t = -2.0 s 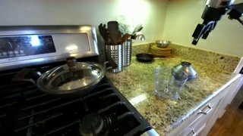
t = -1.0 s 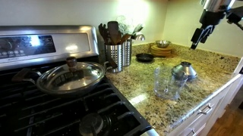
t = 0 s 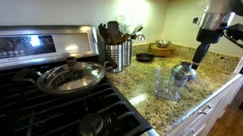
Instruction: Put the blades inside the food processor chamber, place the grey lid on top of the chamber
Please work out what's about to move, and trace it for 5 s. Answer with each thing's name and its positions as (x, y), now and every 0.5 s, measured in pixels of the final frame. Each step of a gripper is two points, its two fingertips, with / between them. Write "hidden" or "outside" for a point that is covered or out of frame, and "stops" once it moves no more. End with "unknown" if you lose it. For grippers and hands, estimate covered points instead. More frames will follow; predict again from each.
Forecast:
grey food processor blade: (181, 76) (181, 76) (181, 76) (181, 76) (181, 76) (180, 75) (181, 70) (181, 63) (181, 55) (178, 61) (175, 67)
gripper: (199, 61)/(194, 68) (198, 62)/(193, 70) (192, 67)/(188, 74) (187, 72)/(184, 76) (184, 72)/(182, 76) (183, 73)/(182, 74) (183, 70)/(182, 71) (186, 56)/(186, 57) (182, 48)/(181, 49) (178, 53)/(178, 54) (176, 59)/(176, 60)

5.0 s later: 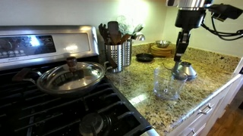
grey food processor blade: (175, 67) (173, 71) (171, 75) (169, 78) (167, 81) (166, 82) (166, 82) (166, 82) stops
gripper: (176, 59)/(176, 60) (173, 63)/(173, 64) (168, 66)/(169, 67) (168, 72)/(169, 74) (167, 74)/(167, 75) (166, 74)/(166, 75) (165, 74)/(165, 75) (166, 73)/(166, 77) (170, 73)/(170, 81) (171, 71)/(172, 80) (174, 58)/(172, 66)

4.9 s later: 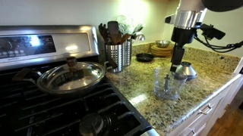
grey conical lid: (184, 71) (184, 71) (184, 71) (184, 71) (184, 71) (184, 71) (184, 71) (185, 70) (184, 71) (187, 68) (186, 60)
gripper: (172, 63)/(172, 71) (182, 51)/(177, 58) (187, 52)/(181, 58) (188, 53)/(182, 58) (190, 58)/(184, 62) (189, 59)/(181, 63) (190, 62)/(183, 65) (189, 63)/(183, 65) (188, 63)/(183, 65) (190, 61)/(185, 63) (190, 51)/(187, 53)

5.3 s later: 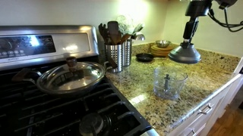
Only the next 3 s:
grey conical lid: (185, 54) (180, 57) (176, 60) (174, 65) (172, 69) stops
gripper: (187, 45)/(185, 47) (180, 45)/(179, 48) (177, 50)/(178, 54) (177, 55)/(178, 59) (172, 57)/(173, 62) stops

